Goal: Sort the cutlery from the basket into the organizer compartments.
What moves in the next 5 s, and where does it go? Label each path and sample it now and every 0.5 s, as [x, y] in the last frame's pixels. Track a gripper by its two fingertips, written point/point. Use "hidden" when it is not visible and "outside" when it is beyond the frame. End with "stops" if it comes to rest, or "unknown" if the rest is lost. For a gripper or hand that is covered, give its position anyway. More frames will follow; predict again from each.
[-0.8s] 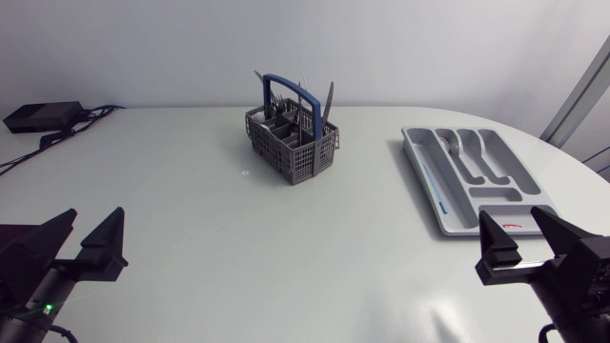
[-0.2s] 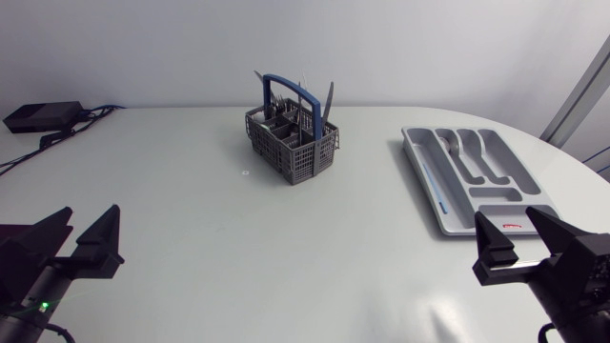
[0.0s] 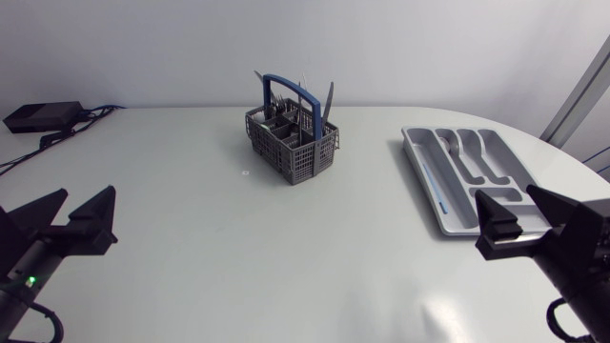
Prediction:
gray cutlery basket with blue handle: [292, 136] [292, 136] [292, 136] [292, 136] [296, 144] [309, 168] [322, 193] [326, 198] [326, 199] [327, 199] [315, 194]
white plastic spoon: [263, 130] [263, 130] [263, 130] [263, 130] [266, 137] [275, 161] [284, 186] [286, 191] [287, 191] [287, 191] [280, 194]
robot's left gripper: [73, 196]/[123, 194] [118, 180]/[162, 179] [156, 177]/[193, 189] [177, 167]/[207, 177] [189, 164]/[216, 174] [193, 162]/[220, 173] [201, 166]/[228, 180] [224, 167]/[246, 177] [251, 169]/[254, 170] [277, 180]/[277, 180] [262, 194]/[262, 194]
robot's right gripper: [472, 193]/[526, 189] [405, 175]/[450, 166] [341, 162]/[376, 146] [307, 146]/[336, 129] [302, 129]/[316, 121] [316, 137]/[320, 135] [350, 191]/[355, 187] [378, 191]/[399, 174] [396, 209]/[397, 208] [384, 210]/[384, 210] [374, 192]/[374, 192]

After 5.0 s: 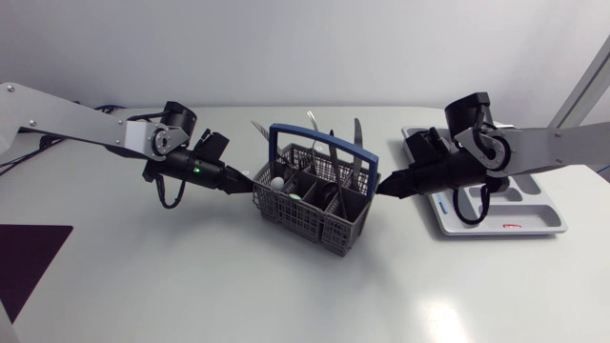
white plastic spoon: [280, 194] [277, 206] [274, 207] [274, 207] [274, 207] [274, 206] [274, 206] [274, 205] [274, 169] [303, 174] [328, 186]
robot's left gripper: [262, 194]/[262, 194] [253, 216]/[253, 216] [222, 193]/[223, 194] [231, 188]/[234, 191] [262, 200]/[266, 204] [269, 203]/[277, 211] [272, 205]/[275, 207] [275, 190]/[276, 190] [270, 152]/[270, 152] [299, 161]/[299, 161] [332, 172]/[332, 172]
robot's right gripper: [374, 192]/[374, 192] [359, 176]/[359, 176] [365, 175]/[371, 173] [379, 170]/[397, 163] [365, 178]/[387, 165] [364, 183]/[388, 168] [351, 199]/[373, 181] [333, 212]/[356, 188] [316, 215]/[339, 180] [329, 226]/[347, 181] [328, 218]/[337, 193]

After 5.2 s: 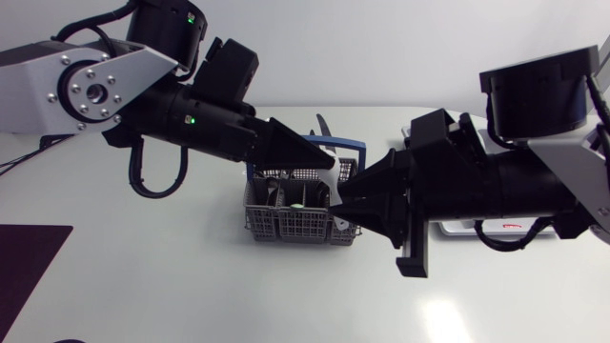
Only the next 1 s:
white plastic spoon: [335, 189] [335, 195] [368, 191]
robot's left gripper: [333, 174]/[334, 174] [336, 176]/[336, 176] [298, 117]/[312, 119]
robot's right gripper: [326, 214]/[332, 195] [325, 201]/[325, 200] [359, 197]/[359, 197]

